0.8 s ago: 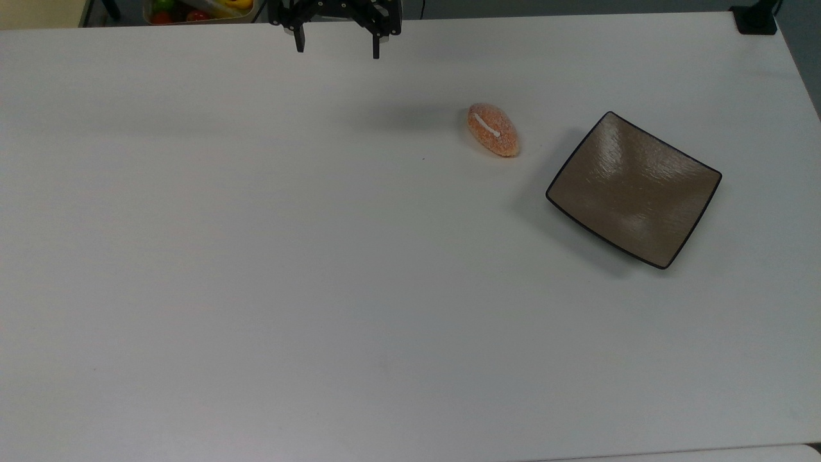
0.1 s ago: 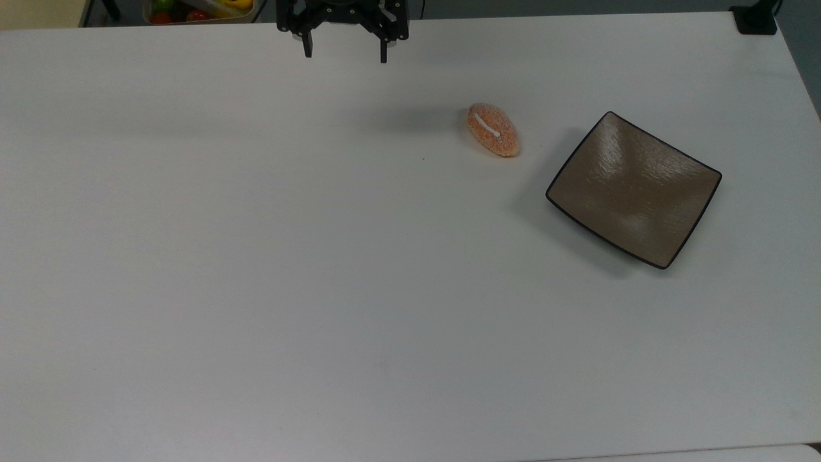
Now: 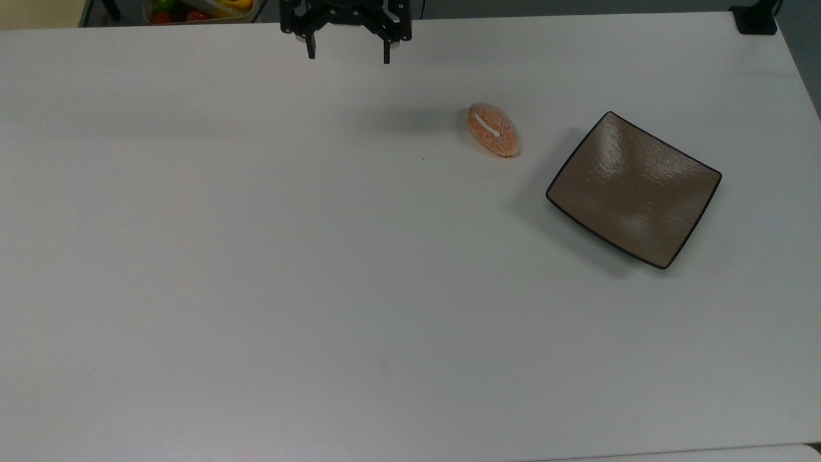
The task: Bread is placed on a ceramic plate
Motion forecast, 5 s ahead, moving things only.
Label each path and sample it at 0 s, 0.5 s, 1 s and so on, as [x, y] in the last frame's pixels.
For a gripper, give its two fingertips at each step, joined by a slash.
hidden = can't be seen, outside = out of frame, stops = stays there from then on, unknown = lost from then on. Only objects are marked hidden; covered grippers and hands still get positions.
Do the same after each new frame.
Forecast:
bread roll: [494, 130] [494, 130] [494, 130] [494, 130] [494, 131] [501, 125] [535, 132] [588, 161] [630, 178] [639, 181] [632, 183]
gripper: [315, 53]/[383, 58] [392, 73]/[454, 68] [464, 95]/[517, 80] [470, 131]/[516, 113] [484, 136]/[508, 126] [491, 132]/[510, 126] [516, 124]/[539, 119] [590, 165]/[615, 159] [586, 182]/[640, 173] [568, 163]/[625, 156] [462, 84]/[519, 81]

